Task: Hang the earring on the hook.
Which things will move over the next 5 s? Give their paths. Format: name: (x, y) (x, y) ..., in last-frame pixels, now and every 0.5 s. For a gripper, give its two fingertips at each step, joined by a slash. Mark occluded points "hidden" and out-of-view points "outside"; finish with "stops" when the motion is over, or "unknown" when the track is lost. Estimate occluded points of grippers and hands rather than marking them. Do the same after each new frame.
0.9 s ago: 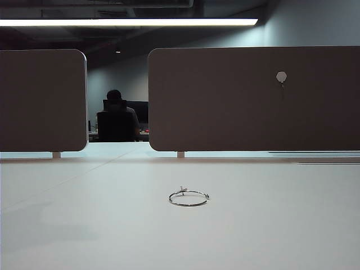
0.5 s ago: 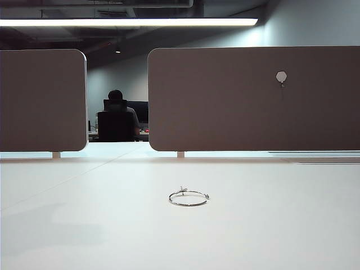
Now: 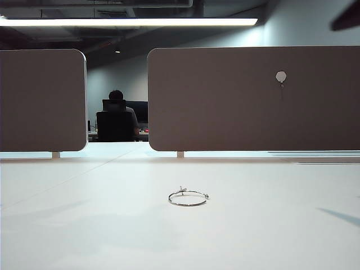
silver hoop earring: (189, 197) (189, 197) (189, 197) (189, 198) (185, 198) (182, 115) (242, 27) (273, 40) (277, 70) (280, 90) (280, 96)
robot's left gripper: outside (31, 63)/(63, 32) (40, 74)/(74, 44) (36, 86)/(71, 60) (34, 91)/(69, 65) (35, 89)/(70, 63) (39, 23)/(77, 0) (112, 54)/(144, 42) (125, 69)/(155, 58) stops
robot's right gripper: (329, 24)/outside (209, 92)/(237, 100) (197, 154)/(215, 151) (181, 200)/(199, 186) (191, 196)/(191, 195) (180, 145)/(181, 144) (262, 15)/(263, 16) (290, 52)/(291, 53) (287, 77)/(288, 77) (289, 95)/(290, 95) (274, 91)/(291, 95)

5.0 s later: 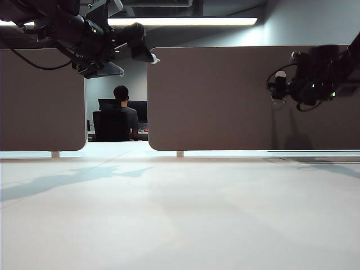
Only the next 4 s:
robot's left gripper: (125, 69)/(155, 58) outside outside outside outside outside outside outside outside
robot's right gripper: (273, 90)/(290, 94) (287, 15)/(288, 15) outside outside (351, 113)/(353, 114) outside outside outside outside

